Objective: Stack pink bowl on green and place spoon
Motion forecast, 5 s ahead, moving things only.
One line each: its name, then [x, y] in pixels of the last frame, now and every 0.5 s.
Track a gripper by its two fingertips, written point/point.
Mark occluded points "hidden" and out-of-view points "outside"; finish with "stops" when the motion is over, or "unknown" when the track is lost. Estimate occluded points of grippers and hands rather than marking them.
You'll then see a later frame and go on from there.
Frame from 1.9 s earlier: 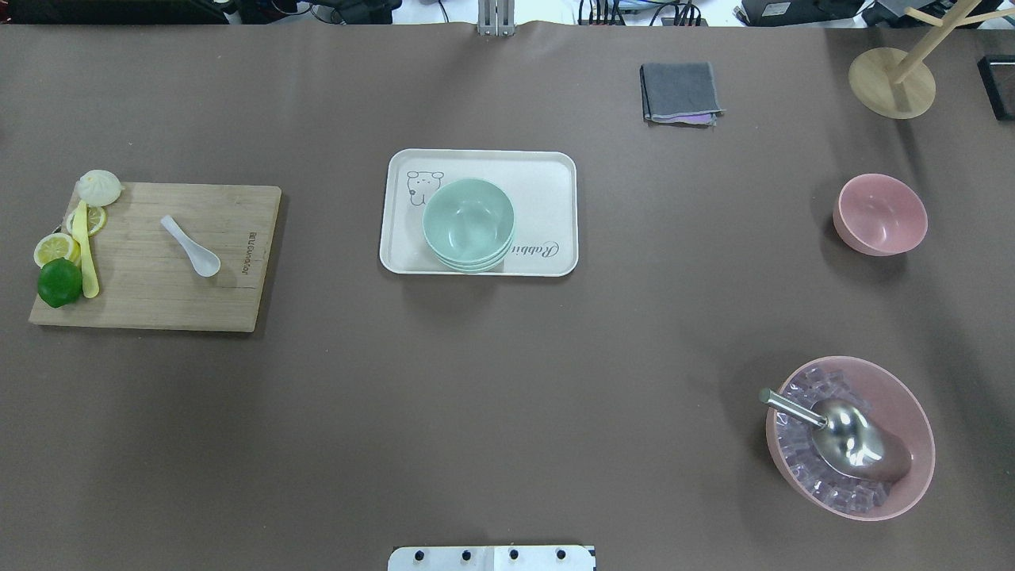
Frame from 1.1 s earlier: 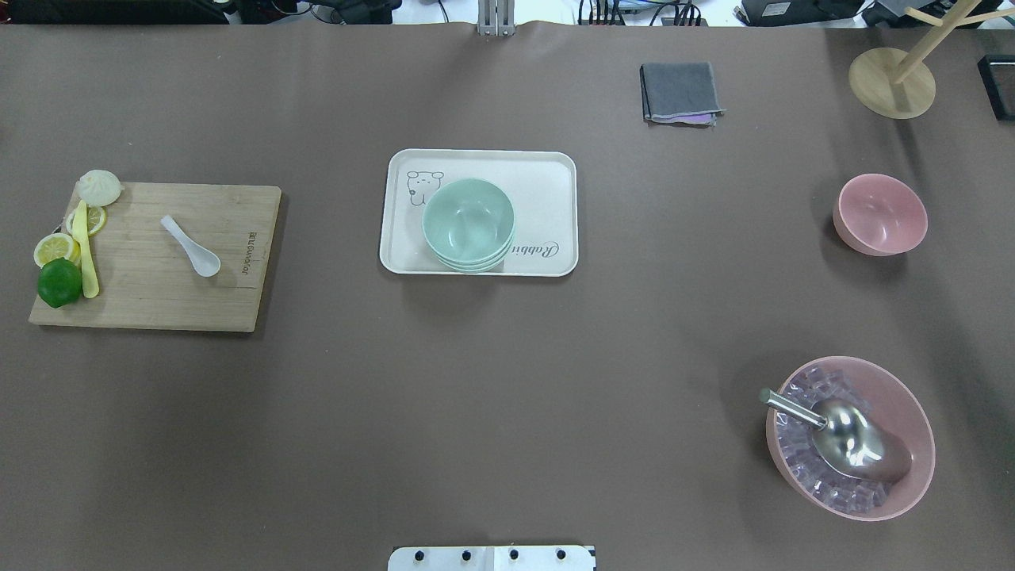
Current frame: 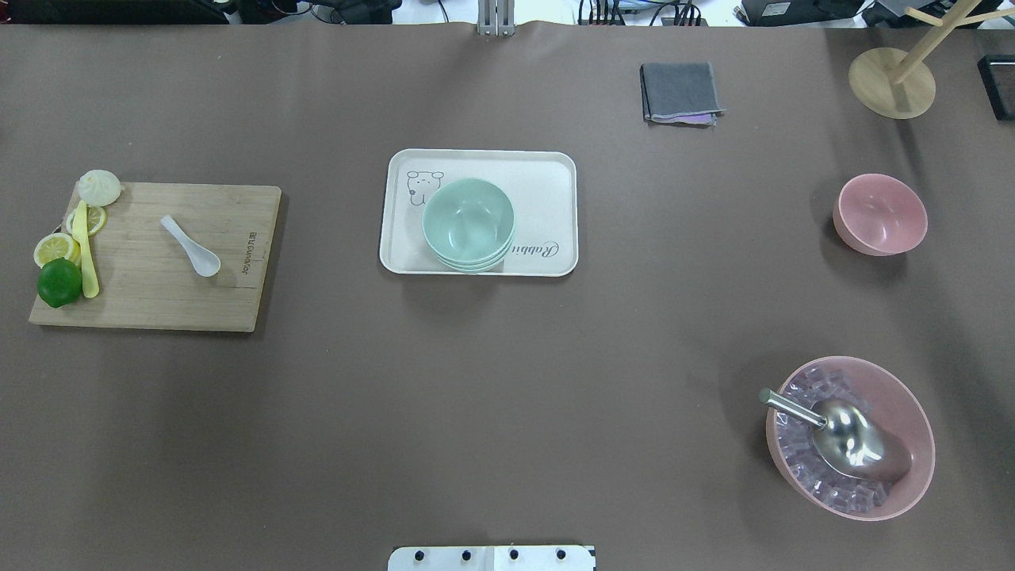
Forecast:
small pink bowl: [880, 214] [880, 214] [880, 214] [880, 214] [880, 214] [880, 214] [880, 214] [880, 214] [877, 214] [813, 190] [744, 168]
robot's left gripper: outside outside outside outside outside outside outside outside outside outside [14, 187]/[76, 189]
robot's right gripper: outside outside outside outside [1007, 224]/outside [972, 209]/outside [910, 204]/[965, 200] [895, 225]/[945, 221] [906, 230]/[923, 229] [891, 201]/[894, 201] [720, 175]/[723, 175]

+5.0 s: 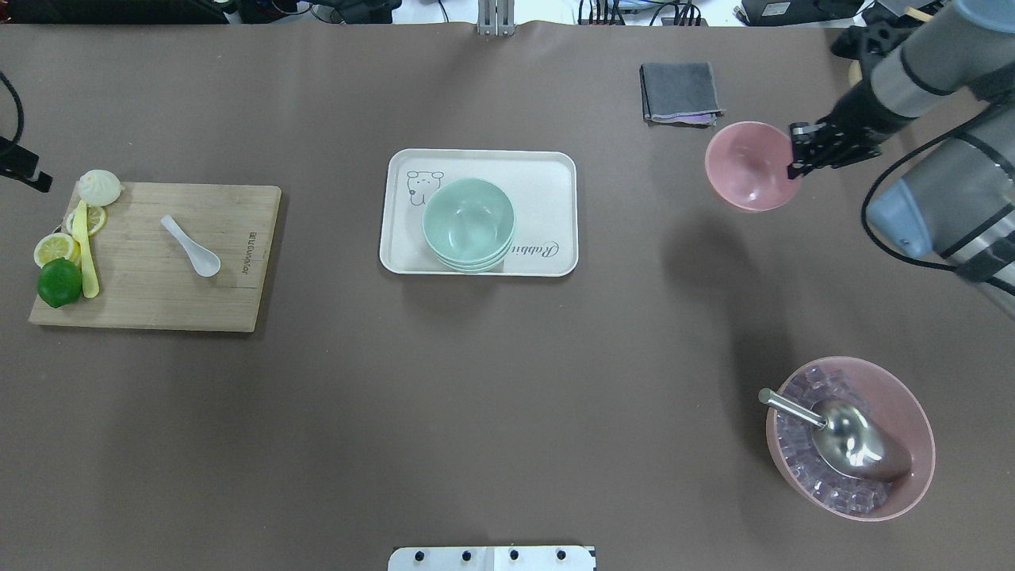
small pink bowl: [753, 167] [614, 183] [484, 198] [468, 198] [458, 198] [462, 208] [466, 216] stops
white ceramic spoon: [193, 249] [193, 249] [193, 249] [193, 249] [193, 249] [193, 249] [204, 249] [257, 238] [362, 208] [408, 205] [433, 213]
robot's left gripper: [10, 187]/[71, 188] [52, 189]/[112, 189] [92, 200]/[153, 200] [109, 212]/[169, 208] [133, 231]/[192, 218] [156, 243]/[208, 228] [184, 244]/[198, 239] [238, 214]/[242, 213] [343, 181]/[347, 179] [433, 191]/[437, 189] [428, 191]/[459, 177]
robot's right gripper: [733, 174]/[736, 174] [585, 193]/[588, 194] [527, 213]/[531, 213] [513, 219]/[516, 220] [502, 214]/[505, 215] [489, 201]/[516, 212] [480, 179]/[539, 206] [535, 162]/[594, 190] [666, 164]/[724, 176] [814, 183]/[870, 184] [838, 193]/[893, 191]

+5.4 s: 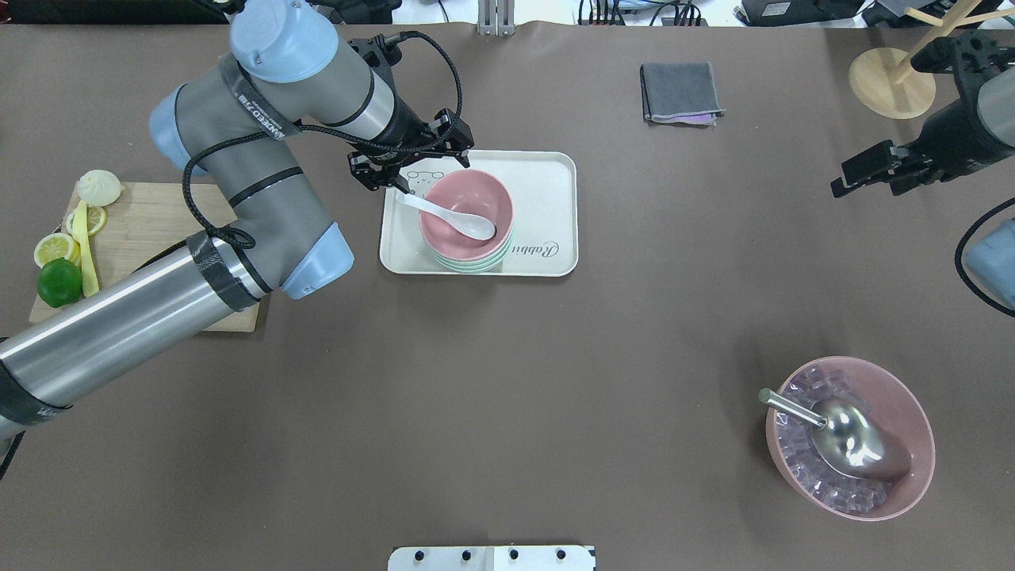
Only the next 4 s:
robot's left gripper: [402, 185]/[456, 163] [354, 175]/[409, 161] [170, 140]/[225, 143] outside/[46, 162] outside outside outside stops
robot's right gripper: [834, 190]/[889, 188] [825, 194]/[879, 191] [880, 177]/[938, 175] [1012, 183]/outside outside outside stops

